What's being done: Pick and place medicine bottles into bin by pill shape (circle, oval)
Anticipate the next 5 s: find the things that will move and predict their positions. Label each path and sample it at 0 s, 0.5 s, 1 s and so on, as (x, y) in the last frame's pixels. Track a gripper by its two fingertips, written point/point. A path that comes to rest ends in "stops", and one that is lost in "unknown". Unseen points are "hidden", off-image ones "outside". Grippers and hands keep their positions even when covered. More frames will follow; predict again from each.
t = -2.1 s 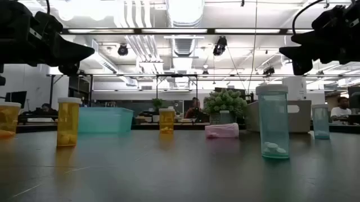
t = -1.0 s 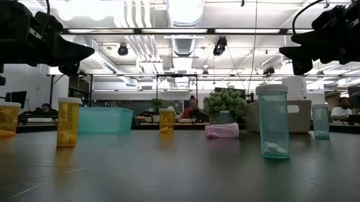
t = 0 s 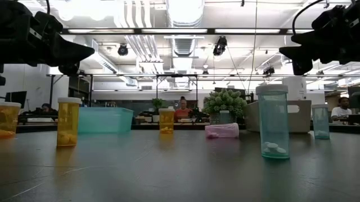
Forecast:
left gripper: (94, 51)/(92, 49) (94, 51)/(92, 49) (94, 51)/(92, 49) (90, 35)/(87, 33) (86, 19)/(82, 16) (82, 2)/(78, 0) outside (144, 27)/(145, 26) (168, 69)/(166, 66) (170, 85)/(169, 83) (172, 102)/(172, 100)
right gripper: (279, 50)/(291, 38) (279, 50)/(291, 38) (279, 50)/(291, 38) (279, 47)/(291, 35) (279, 44)/(291, 32) (278, 42)/(291, 29) (280, 32)/(291, 21) (277, 30)/(281, 20) stops

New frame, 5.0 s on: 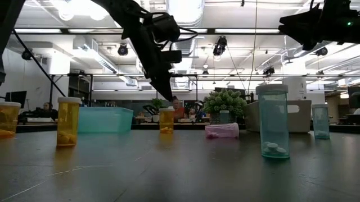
small amber pill bottle: (166, 121) (166, 121) (166, 121) (170, 86) (153, 79) (131, 83) (115, 100) (111, 108) hidden hidden hidden
left gripper: (172, 102)/(172, 100) (169, 116)/(171, 117) (169, 116)/(171, 117) (168, 80)/(174, 81) (148, 73)/(157, 74) (124, 76)/(136, 78) (108, 93)/(121, 96) (106, 103)/(119, 106) (110, 109)/(121, 111) (112, 112)/(123, 113) (113, 111)/(125, 113)

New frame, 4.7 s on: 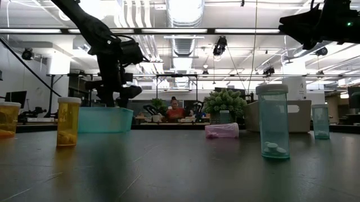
left gripper: (112, 112)/(123, 113) (113, 111)/(126, 113) (126, 89)/(140, 89) (136, 50)/(144, 49) (127, 32)/(131, 30) (114, 27)/(117, 25) (108, 21)/(110, 19) (106, 21)/(109, 19) (109, 23)/(111, 21) (110, 23)/(112, 22) (113, 26)/(115, 25)
right gripper: (278, 28)/(279, 20) (278, 28)/(279, 20) (278, 28)/(279, 20) (279, 25)/(281, 15) (273, 17)/(277, 6) (251, 20)/(253, 8) (218, 39)/(213, 28) (207, 58)/(202, 50) (218, 87)/(216, 85) (227, 119)/(227, 121) (230, 133)/(231, 137)

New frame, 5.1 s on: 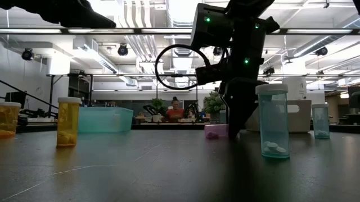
pink pill bottle: (222, 131) (231, 121) (249, 62) (230, 39) (210, 16) (198, 3) (197, 6) (196, 8) (186, 5) (177, 2) (169, 2)
left gripper: (114, 26)/(116, 25) (119, 26)/(121, 24) (119, 25)/(121, 24) (142, 22)/(139, 15) (166, 19)/(158, 5) (184, 17)/(173, 1) (191, 18)/(185, 2) (199, 19)/(197, 4) (192, 12)/(188, 2) (185, 5)/(180, 1) (178, 3)/(172, 1)
right gripper: (231, 135)/(232, 140) (239, 126)/(241, 128) (258, 65)/(250, 61) (237, 44)/(230, 37) (216, 23)/(210, 14) (203, 11)/(198, 0) (201, 13)/(197, 0) (200, 16)/(197, 1) outside outside outside

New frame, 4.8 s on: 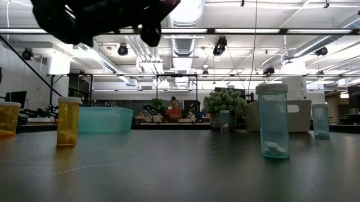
pink pill bottle: (171, 1) (166, 4) (162, 7) (162, 7) (162, 6) (162, 6) (162, 7) (162, 6) (162, 6) (164, 9) (183, 36)
left gripper: (181, 1)/(175, 0) (174, 6)/(169, 3) (168, 12)/(162, 6) (168, 14)/(163, 8) (169, 14)/(163, 7) (169, 12)/(163, 6) (169, 12)/(164, 6) (169, 12)/(164, 5) (169, 11)/(164, 4) (170, 14)/(164, 5) (172, 37)/(164, 24)

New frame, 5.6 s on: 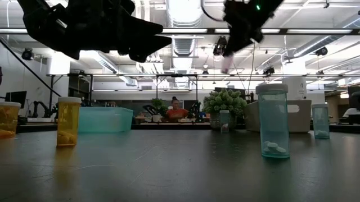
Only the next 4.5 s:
left gripper: (172, 40)/(163, 27) (172, 42)/(166, 30) (173, 43)/(169, 33) (174, 42)/(171, 29) (172, 57)/(175, 38) (112, 53)/(136, 25) (41, 55)/(62, 37) (0, 74)/(2, 77) (0, 94)/(6, 97) (0, 103)/(16, 106)
right gripper: (228, 56)/(223, 56) (258, 82)/(250, 81) (270, 104)/(260, 103) (271, 101)/(259, 100) (255, 75)/(246, 72) (237, 48)/(233, 44) (232, 37)/(229, 34) stops

